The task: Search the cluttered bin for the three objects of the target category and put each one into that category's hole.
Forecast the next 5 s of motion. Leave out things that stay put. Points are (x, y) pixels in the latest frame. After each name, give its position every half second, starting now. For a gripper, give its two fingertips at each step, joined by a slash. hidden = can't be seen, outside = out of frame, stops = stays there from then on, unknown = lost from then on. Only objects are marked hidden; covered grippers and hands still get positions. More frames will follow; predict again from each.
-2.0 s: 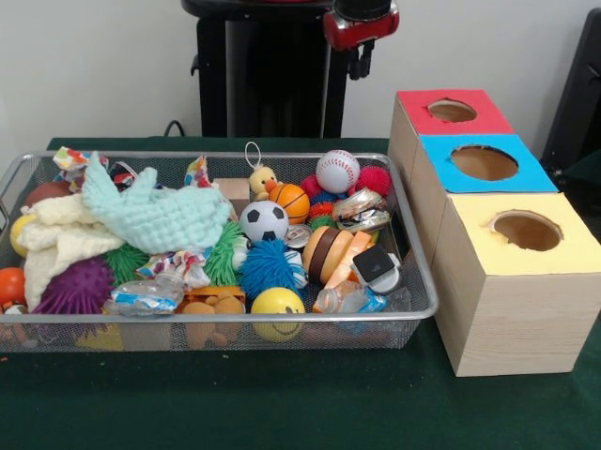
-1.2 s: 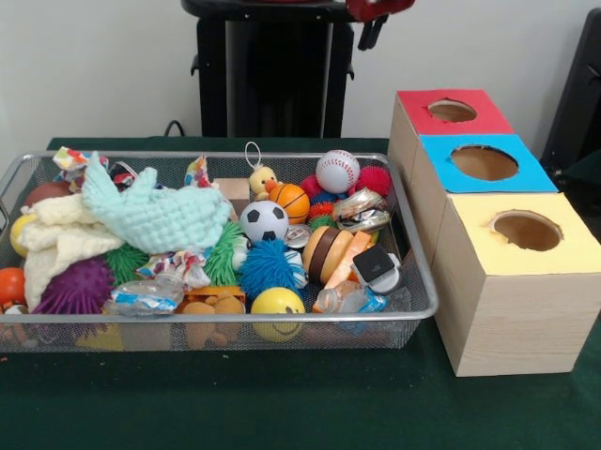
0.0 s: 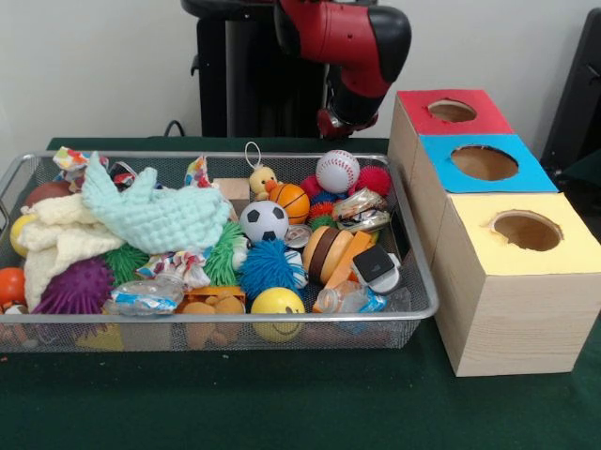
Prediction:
gripper: (334, 154)/(334, 154) (327, 151)/(327, 151) (323, 155)/(323, 155) (323, 153)/(323, 153) (325, 147)/(325, 147) (330, 142)/(330, 142) (328, 147)/(328, 147) (320, 137)/(320, 137) (311, 139)/(311, 139) (307, 139)/(307, 139) (304, 139)/(304, 139)

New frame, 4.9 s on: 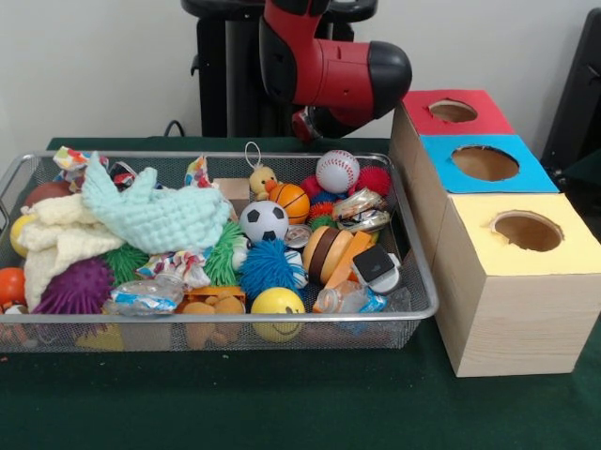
gripper: (305, 139)/(305, 139) (302, 140)/(302, 140) (307, 144)/(307, 144) (312, 141)/(312, 141) (313, 138)/(313, 138) (307, 148)/(307, 148) (313, 157)/(313, 157) (323, 155)/(323, 155) (332, 152)/(332, 152) (338, 149)/(338, 149) (339, 144)/(339, 144)

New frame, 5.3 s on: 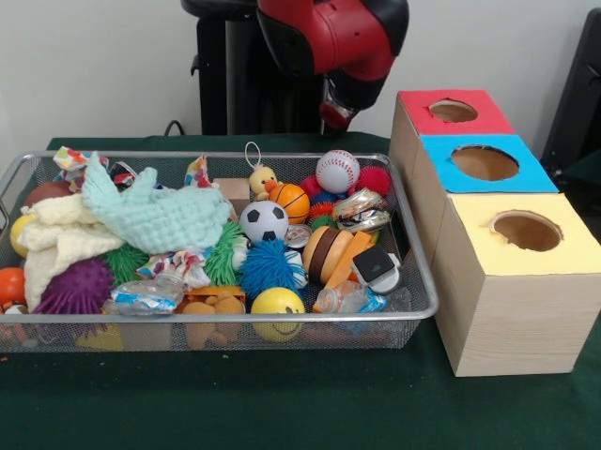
gripper: (342, 138)/(342, 138) (362, 157)/(362, 157) (382, 162)/(382, 162) (376, 161)/(376, 161) (376, 161)/(376, 161) (373, 149)/(373, 149) (371, 141)/(371, 141) (371, 141)/(371, 141) (369, 155)/(369, 155) (360, 175)/(360, 175) (351, 181)/(351, 181)

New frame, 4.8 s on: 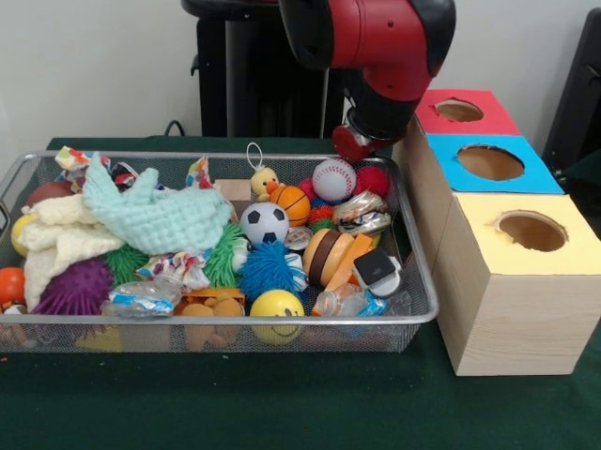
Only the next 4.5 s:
gripper: (354, 183)/(354, 183) (351, 181)/(351, 181) (352, 188)/(352, 188) (357, 197)/(357, 197) (371, 201)/(371, 201) (379, 192)/(379, 192) (391, 185)/(391, 185) (394, 185)/(394, 185) (397, 185)/(397, 185) (399, 183)/(399, 183)

